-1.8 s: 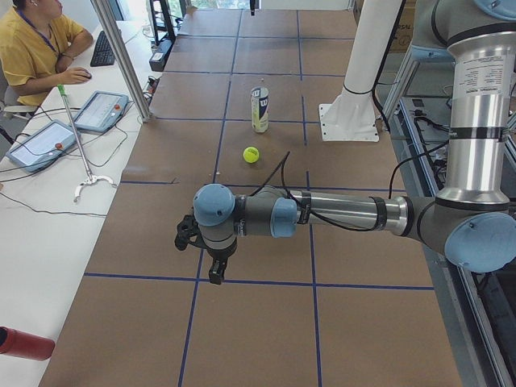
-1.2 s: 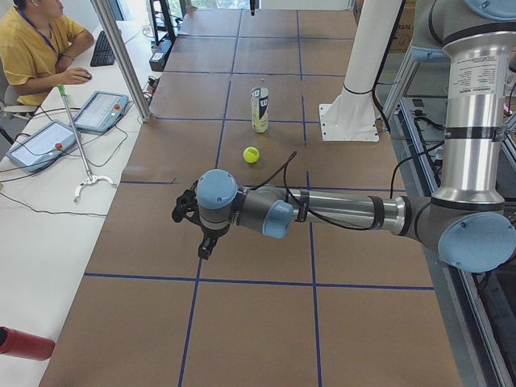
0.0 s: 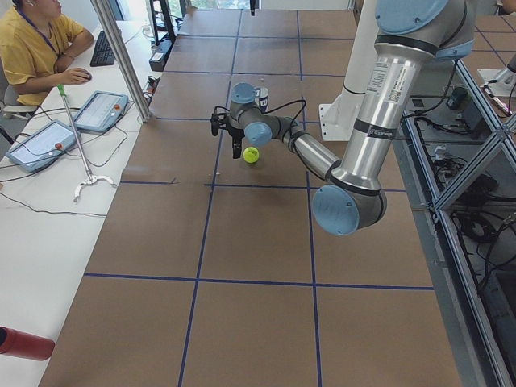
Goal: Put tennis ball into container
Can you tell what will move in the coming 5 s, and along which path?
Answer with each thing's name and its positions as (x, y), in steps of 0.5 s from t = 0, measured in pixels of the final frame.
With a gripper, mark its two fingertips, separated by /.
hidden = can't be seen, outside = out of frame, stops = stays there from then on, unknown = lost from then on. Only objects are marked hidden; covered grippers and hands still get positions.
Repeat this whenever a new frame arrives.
yellow tennis ball: (251, 155) (251, 155) (251, 155) (251, 155) (251, 155) (251, 155) (251, 146) (251, 109) (254, 94) (258, 83) (259, 85)
left black gripper: (236, 158)/(238, 148) (242, 158)/(243, 149) (247, 159)/(248, 149) (251, 159)/(252, 150) (250, 162)/(252, 152) (250, 163)/(252, 153) (251, 153)/(252, 144) (254, 117)/(251, 107) (258, 101)/(252, 93) (263, 89)/(254, 82) (266, 90)/(255, 84)

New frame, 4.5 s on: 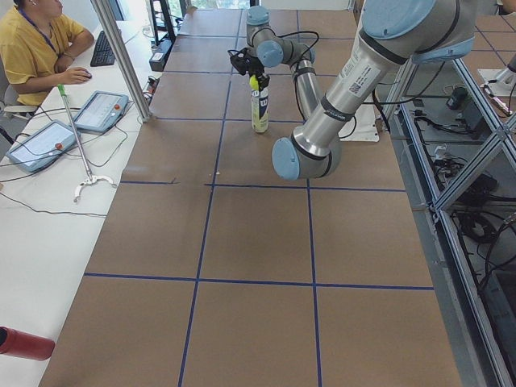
yellow tennis ball: (258, 82) (259, 85) (260, 90) (260, 95) hidden hidden hidden hidden hidden (260, 95) (260, 95)
left black gripper: (263, 88)/(254, 81) (266, 90)/(255, 84) (267, 91)/(254, 83) (268, 92)/(252, 82) (250, 122)/(241, 113) (231, 153)/(230, 144) (221, 190)/(224, 181) (221, 233)/(223, 225) (220, 277)/(222, 269) (220, 300)/(222, 294) (221, 303)/(222, 297)

